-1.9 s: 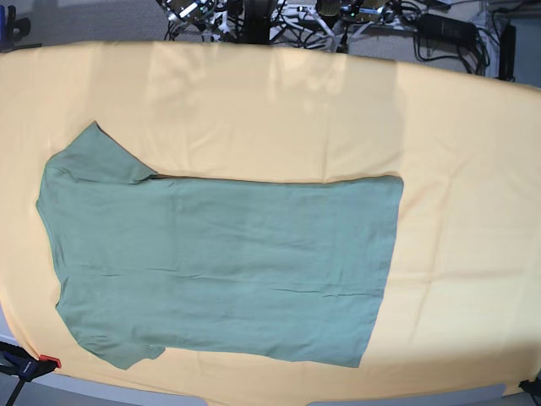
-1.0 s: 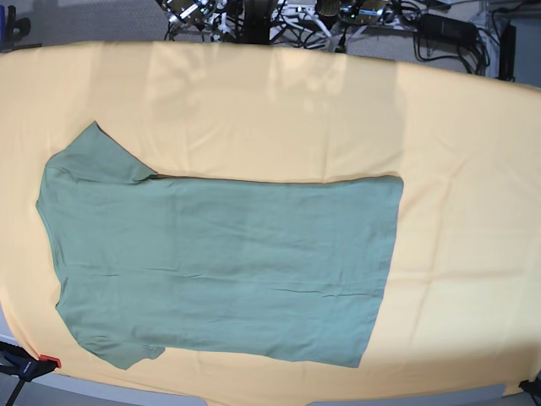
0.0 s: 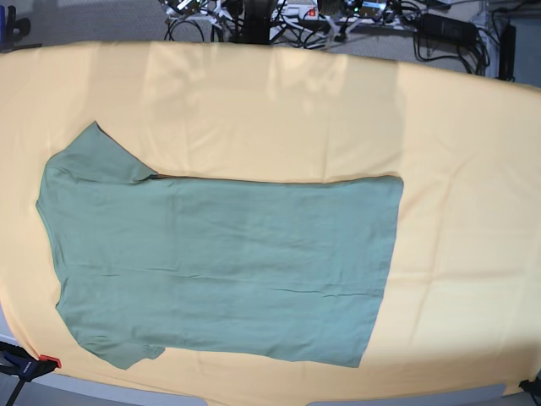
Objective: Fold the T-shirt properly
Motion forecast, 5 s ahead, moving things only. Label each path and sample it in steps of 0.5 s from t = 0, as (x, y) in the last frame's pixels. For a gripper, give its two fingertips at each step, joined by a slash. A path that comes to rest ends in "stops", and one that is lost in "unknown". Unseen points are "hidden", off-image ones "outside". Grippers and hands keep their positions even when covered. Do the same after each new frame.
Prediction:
robot's left gripper: (328, 5)/(328, 5) outside outside outside (416, 55)/(416, 55) (421, 130)/(420, 129) (431, 185)/(418, 157) (415, 204)/(408, 176) (385, 207)/(380, 184) (378, 208)/(378, 206) (379, 211)/(379, 209)
robot's right gripper: outside outside outside outside (127, 48)/(126, 49) (87, 122)/(85, 123) (94, 123)/(93, 124) (99, 120)/(98, 121) (100, 119)/(98, 120) (112, 125)/(96, 135) (119, 120)/(92, 141)

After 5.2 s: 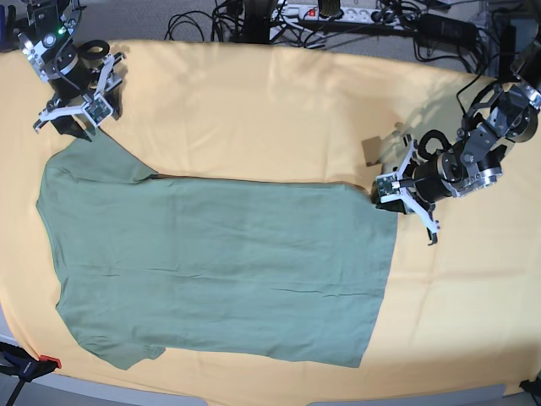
green T-shirt: (211, 261) (211, 261) (211, 262) (210, 256) (209, 234) (211, 194) (211, 167) (211, 158) (211, 160) (211, 170) (211, 189)
robot's left gripper: (379, 210)/(378, 208) (379, 210)/(378, 208) (379, 211)/(378, 209) (379, 210)/(379, 208) (379, 181)/(379, 179) (390, 102)/(391, 99) (392, 87)/(393, 84) (402, 70)/(402, 68) (389, 76)/(390, 74) (374, 139)/(374, 137) (383, 178)/(383, 176)
robot's right gripper: (117, 122)/(91, 142) (119, 131)/(95, 150) (101, 144)/(99, 145) (91, 152)/(90, 153) (84, 115)/(83, 116) (84, 69)/(82, 71) (85, 28)/(84, 29) (86, 26)/(84, 28) (101, 72)/(100, 74) (96, 128)/(94, 130) (77, 160)/(76, 161)

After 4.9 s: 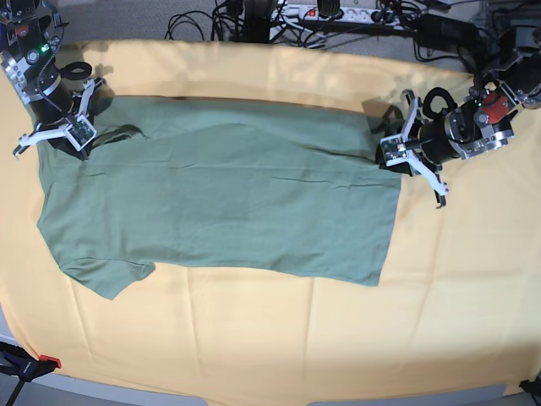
robot's left gripper: (381, 171)/(381, 169) (386, 180)/(385, 178) (389, 196)/(378, 169) (397, 199)/(388, 168) (399, 199)/(390, 168) (394, 190)/(387, 159) (389, 190)/(381, 158) (378, 143)/(382, 110) (384, 145)/(388, 114) (380, 134)/(380, 132) (379, 153)/(379, 151)
robot's right gripper: (82, 160)/(80, 161) (73, 163)/(71, 164) (77, 167)/(59, 177) (85, 172)/(60, 189) (57, 106)/(35, 126) (47, 100)/(27, 120) (46, 111)/(27, 130) (36, 122)/(33, 124) (39, 118)/(32, 124) (37, 120)/(32, 125) (34, 129)/(32, 131)

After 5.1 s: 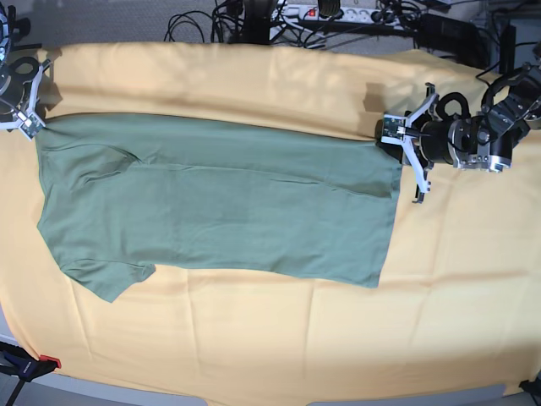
green T-shirt: (211, 199) (211, 192) (210, 188) (209, 180) (211, 150) (212, 129) stops
robot's left gripper: (378, 151)/(379, 146) (375, 162)/(377, 138) (383, 147)/(383, 145) (391, 142)/(392, 140) (403, 92)/(404, 90) (399, 73)/(399, 69) (407, 101)/(410, 76) (442, 244)/(425, 224) (461, 230)/(448, 229) (396, 225)/(383, 221) (365, 214)/(355, 208)
robot's right gripper: (34, 129)/(32, 131) (38, 122)/(33, 127) (37, 122)/(35, 124) (29, 101)/(28, 104) (36, 67)/(34, 70) (33, 47)/(31, 51) (36, 59)/(24, 85) (16, 114)/outside (16, 121)/outside (17, 117)/outside (15, 129)/outside

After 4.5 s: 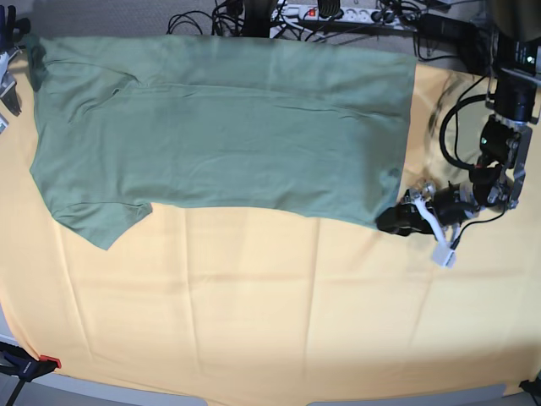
green T-shirt: (212, 129) (212, 129) (212, 129) (212, 129) (212, 129) (215, 148) (219, 180) (217, 187) (216, 184) (216, 181) (215, 178)
robot's left gripper: (391, 223)/(378, 219) (365, 214)/(356, 208) (363, 213)/(363, 212) (364, 213)/(363, 213) (364, 213)/(363, 212) (368, 223)/(368, 223) (380, 294)/(379, 294) (363, 254)/(363, 254) (361, 243)/(361, 242) (354, 236)/(354, 236) (378, 244)/(378, 244)
robot's right gripper: (17, 116)/outside (14, 134)/outside (4, 177)/outside (47, 224)/(33, 216) (69, 230)/(60, 222) (68, 238)/(66, 237) (53, 283)/(50, 282) (70, 262)/(68, 262) (63, 251)/(61, 250) (71, 238)/(69, 237) (67, 240)/(65, 240)

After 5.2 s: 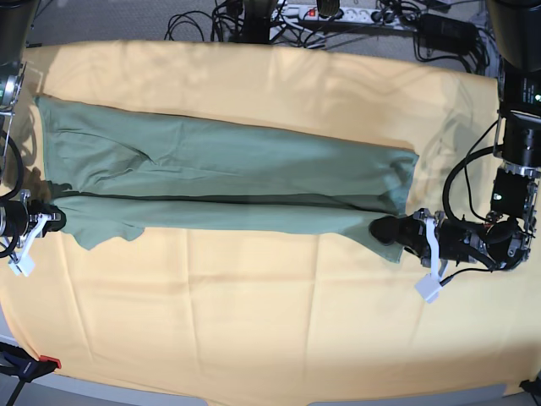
robot's left gripper: (375, 233)/(375, 233) (377, 220)/(376, 220) (378, 197)/(368, 187) (378, 197)/(368, 186) (378, 197)/(368, 186) (378, 197)/(368, 186) (378, 197)/(368, 186) (378, 197)/(368, 186) (391, 204)/(381, 194) (425, 224)/(414, 214) (485, 273)/(473, 267)
robot's right gripper: (65, 233)/(63, 233) (64, 241)/(62, 241) (67, 234)/(50, 235) (73, 261)/(57, 260) (101, 242)/(82, 244) (103, 249)/(102, 249) (106, 221)/(105, 221) (105, 185)/(104, 186) (93, 156)/(92, 157) (87, 178)/(78, 187) (67, 219)/(66, 220)

